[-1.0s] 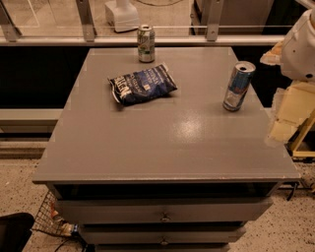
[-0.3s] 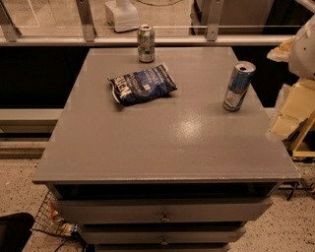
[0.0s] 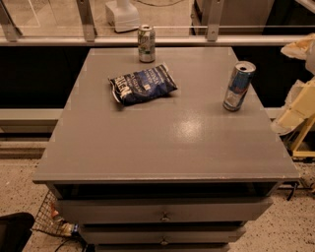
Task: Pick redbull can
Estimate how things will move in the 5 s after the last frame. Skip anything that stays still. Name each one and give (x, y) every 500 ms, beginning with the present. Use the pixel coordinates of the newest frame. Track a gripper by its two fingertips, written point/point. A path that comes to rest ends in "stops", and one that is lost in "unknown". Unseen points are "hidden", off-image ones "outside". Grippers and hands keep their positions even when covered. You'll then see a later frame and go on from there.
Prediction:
blue and silver Red Bull can: (239, 87) (239, 87) (239, 87) (239, 87) (239, 87) (239, 87) (239, 87) (236, 87) (234, 87) stops
robot gripper: (277, 129)/(283, 51) (268, 117)/(286, 50) (257, 115)/(284, 58) (247, 118)/(276, 71) (238, 117)/(267, 76) (234, 115)/(263, 74) (223, 110)/(252, 70) (223, 101)/(246, 74) (223, 92)/(239, 78) (222, 92)/(237, 78) (222, 92)/(236, 78)

